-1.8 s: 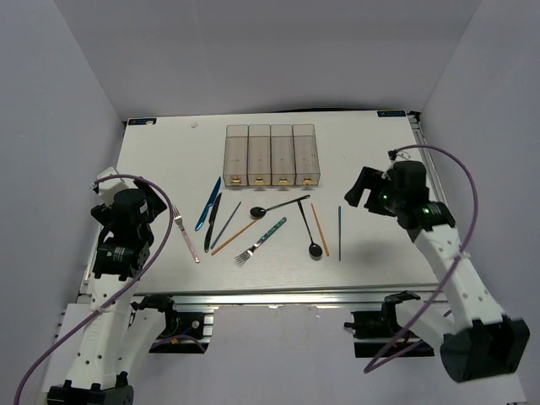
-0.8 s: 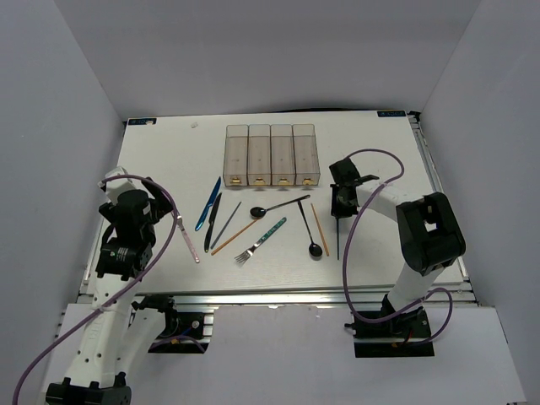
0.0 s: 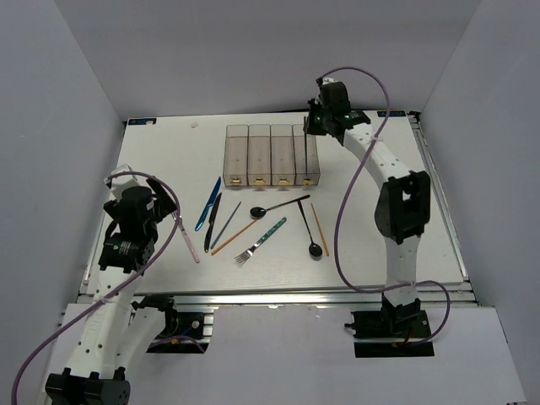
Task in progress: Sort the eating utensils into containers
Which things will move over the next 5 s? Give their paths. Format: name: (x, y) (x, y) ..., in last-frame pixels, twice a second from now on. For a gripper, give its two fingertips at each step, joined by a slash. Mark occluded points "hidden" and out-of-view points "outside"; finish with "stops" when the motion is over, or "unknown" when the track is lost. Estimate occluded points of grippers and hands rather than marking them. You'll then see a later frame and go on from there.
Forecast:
blue chopstick: (305, 145) (306, 152) (312, 157) (312, 157) (312, 157) hidden hidden (312, 157) stops
orange chopstick: (320, 230) (320, 230) (320, 230) (320, 230) (321, 229) (319, 199) (316, 170) (310, 134) (308, 146) (306, 155) (306, 157)
robot's right gripper: (307, 129)/(307, 129) (303, 133)/(308, 133) (312, 143)/(335, 144) (320, 226)/(332, 224) (320, 237)/(326, 236) (325, 236)/(325, 236) (319, 177)/(319, 177) (310, 137)/(310, 137) (308, 150)/(311, 150) (304, 140)/(326, 140) (305, 192)/(331, 191)

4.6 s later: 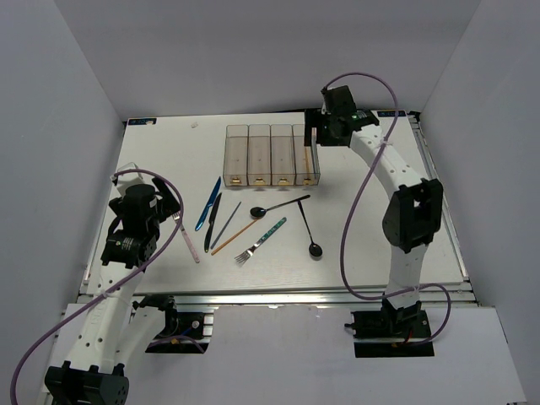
blue chopstick: (226, 225) (226, 225) (226, 225) (226, 225) (226, 225) (225, 224) (231, 214) (251, 208) (274, 208) (283, 196) (303, 149)
robot's left gripper: (141, 210)/(169, 196) (154, 206)/(181, 195) (221, 210)/(243, 212) (221, 225)/(231, 227) (216, 231)/(225, 232) (223, 232)/(223, 232) (223, 230)/(224, 230) (251, 216)/(251, 216) (276, 218)/(276, 218) (268, 214)/(284, 215) (212, 208)/(241, 209)
robot's right gripper: (306, 144)/(330, 144) (309, 199)/(334, 197) (317, 214)/(341, 212) (317, 224)/(341, 221) (315, 224)/(338, 222) (314, 222)/(337, 219) (309, 222)/(331, 220) (290, 205)/(306, 207) (269, 197)/(283, 200) (278, 198)/(278, 198) (305, 140)/(305, 140)

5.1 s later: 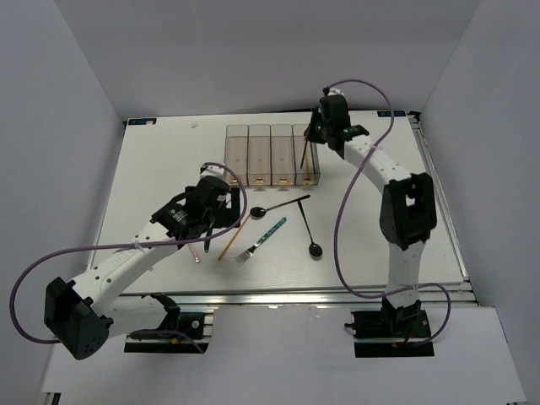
blue chopstick: (307, 139) (308, 145) (301, 157) stops
orange chopstick: (235, 237) (235, 237) (235, 237) (235, 237) (235, 237) (237, 232) (244, 216) (261, 210) (282, 171) (303, 127) (312, 138)
robot's left gripper: (207, 213)/(236, 215) (199, 224)/(228, 226) (201, 223)/(230, 226) (216, 242)/(234, 247) (230, 246)/(236, 248) (233, 245)/(233, 245) (241, 227)/(241, 227) (265, 221)/(265, 221) (248, 216)/(271, 216) (191, 209)/(220, 209) (193, 209)/(222, 209)
robot's right gripper: (306, 134)/(306, 134) (307, 140)/(307, 140) (304, 152)/(317, 152) (311, 169)/(326, 169) (309, 187)/(324, 186) (307, 186)/(325, 184) (279, 205)/(295, 206) (254, 190)/(271, 194) (267, 188)/(267, 188) (307, 115)/(307, 115) (314, 137)/(315, 137)

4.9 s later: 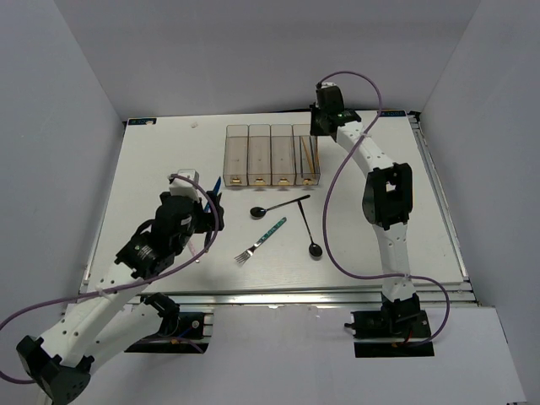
orange chopstick: (312, 135) (311, 147) (298, 155) stops
robot's left gripper: (192, 208)/(221, 208) (190, 207)/(219, 207) (190, 208)/(219, 208) (183, 211)/(213, 209) (195, 217)/(224, 216) (194, 224)/(217, 221) (199, 235)/(217, 235) (207, 237)/(217, 237) (210, 237)/(216, 237) (211, 237)/(220, 237) (215, 237)/(220, 237)
robot's right gripper: (315, 131)/(315, 131) (311, 141)/(315, 141) (306, 141)/(331, 141) (298, 210)/(323, 205) (300, 223)/(325, 218) (307, 228)/(332, 223) (308, 231)/(333, 225) (307, 231)/(332, 225) (309, 230)/(333, 223) stops

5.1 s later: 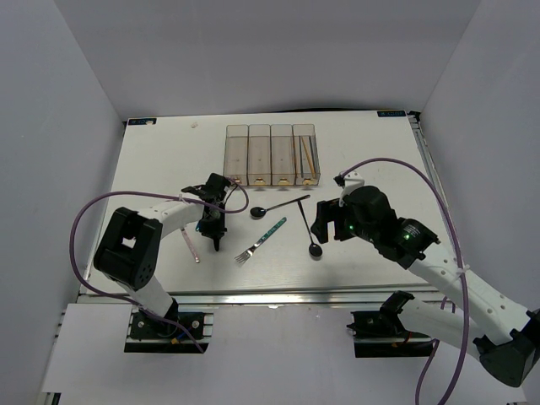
black knife: (216, 222) (217, 225) (218, 227) (219, 232) (219, 235) (219, 235) (219, 234) (224, 233) (223, 234) (220, 236) (219, 236)
robot's left gripper: (215, 238)/(220, 238) (215, 241)/(220, 240) (217, 243)/(222, 242) (218, 247)/(223, 247) (217, 250)/(222, 249) (213, 249)/(226, 248) (207, 248)/(233, 247) (225, 247)/(227, 247) (225, 246)/(225, 246) stops
robot's right gripper: (312, 228)/(337, 220) (307, 229)/(332, 221) (280, 228)/(299, 224) (262, 224)/(278, 226) (267, 218)/(284, 220) (285, 212)/(305, 213) (292, 212)/(313, 213) (297, 209)/(318, 210) (293, 211)/(314, 210) (284, 218)/(304, 218) (273, 222)/(290, 222)

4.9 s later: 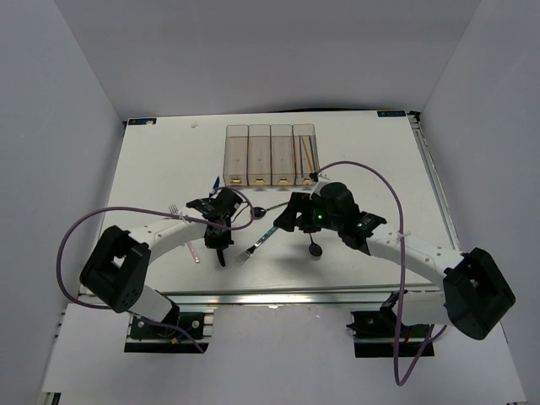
black knife: (219, 236) (219, 236) (219, 236) (220, 236) (220, 236) (220, 236) (221, 235) (222, 232) (225, 231) (230, 227) (239, 201)
robot's left gripper: (221, 248)/(222, 248) (218, 251)/(221, 251) (213, 255)/(223, 255) (220, 255)/(223, 254) (222, 253)/(225, 252) (221, 254)/(225, 254) (221, 253)/(224, 253) (223, 251)/(226, 251) (225, 251)/(229, 251) (231, 248)/(232, 248) (199, 225)/(229, 221)
robot's right gripper: (274, 222)/(292, 222) (272, 223)/(290, 224) (273, 224)/(290, 224) (274, 223)/(291, 222) (271, 223)/(288, 222) (258, 232)/(274, 233) (244, 231)/(260, 232) (230, 239)/(245, 243) (221, 235)/(233, 240) (224, 242)/(224, 242) (232, 214)/(233, 214)

